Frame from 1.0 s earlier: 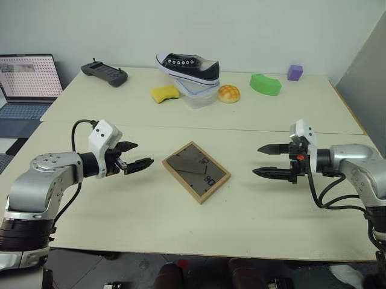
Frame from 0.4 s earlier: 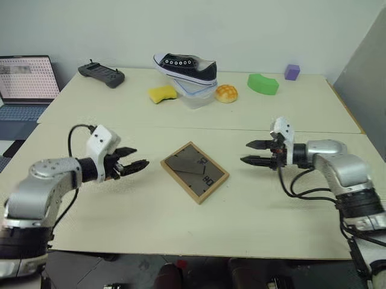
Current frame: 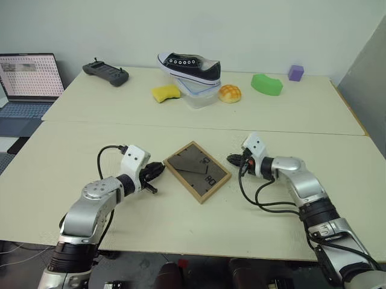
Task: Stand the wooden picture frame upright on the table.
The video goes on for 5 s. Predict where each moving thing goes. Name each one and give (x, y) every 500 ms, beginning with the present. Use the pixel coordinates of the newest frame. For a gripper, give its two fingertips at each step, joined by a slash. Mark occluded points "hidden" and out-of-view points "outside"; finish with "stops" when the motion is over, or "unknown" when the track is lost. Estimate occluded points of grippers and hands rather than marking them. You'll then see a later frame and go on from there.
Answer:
wooden picture frame: (197, 172) (198, 173) (200, 175) (199, 175) (197, 175) (192, 172) (194, 169) (201, 127) (199, 124) (197, 131) (194, 138)
left gripper: (162, 163)/(165, 166) (176, 159)/(177, 160) (176, 161)/(178, 163) (177, 173)/(177, 175) (182, 184)/(179, 188) (195, 184)/(193, 188) (197, 184)/(194, 187) (200, 147)/(197, 151) (198, 144)/(195, 149) (194, 148)/(191, 152) (191, 150)/(188, 154)
right gripper: (228, 157)/(227, 159) (221, 170)/(220, 172) (232, 170)/(230, 172) (230, 170)/(228, 172) (223, 172)/(221, 173) (215, 171)/(213, 173) (223, 166)/(221, 167) (220, 111)/(214, 118) (199, 105)/(183, 120) (211, 126)/(198, 148) (264, 108)/(250, 138)

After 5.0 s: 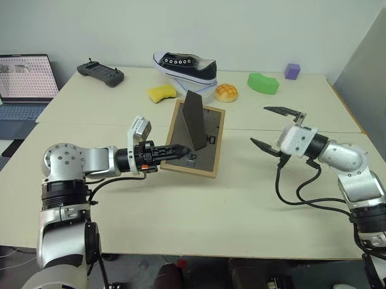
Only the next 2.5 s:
wooden picture frame: (194, 138) (208, 148) (213, 149) (218, 148) (213, 117) (207, 135)
left gripper: (191, 150)/(188, 154) (203, 158)/(200, 162) (203, 156)/(198, 162) (194, 146)/(189, 155) (159, 137)/(179, 149) (163, 144)/(183, 158)
right gripper: (264, 108)/(250, 138) (232, 116)/(231, 141) (226, 125)/(231, 144) (230, 126)/(235, 142) (224, 131)/(212, 137) (216, 151)/(204, 158)

